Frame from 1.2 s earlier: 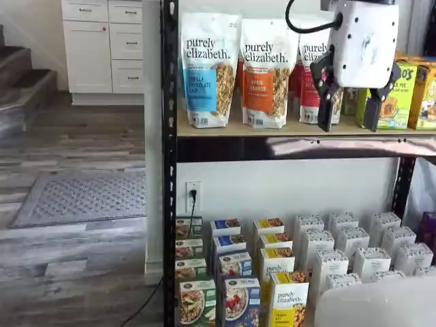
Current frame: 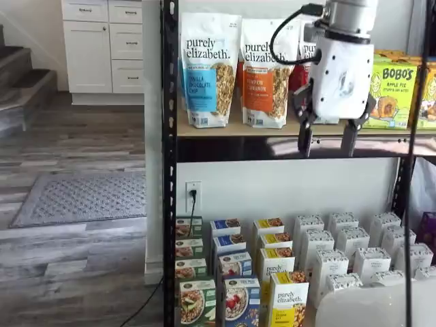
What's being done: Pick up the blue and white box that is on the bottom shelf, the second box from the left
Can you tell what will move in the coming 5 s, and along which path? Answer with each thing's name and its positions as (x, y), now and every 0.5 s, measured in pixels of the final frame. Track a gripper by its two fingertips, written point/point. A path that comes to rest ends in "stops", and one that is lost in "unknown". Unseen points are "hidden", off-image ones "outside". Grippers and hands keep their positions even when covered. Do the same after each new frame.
robot gripper: (305, 155)/(348, 156) (294, 183)/(336, 183) (282, 206)/(322, 207) (265, 235)/(301, 236) (255, 252)/(291, 254) (249, 264)/(284, 264) (246, 272)/(280, 271) (244, 278)/(277, 276) (241, 284)/(273, 282) (237, 289)/(268, 287) (236, 292)/(266, 289)

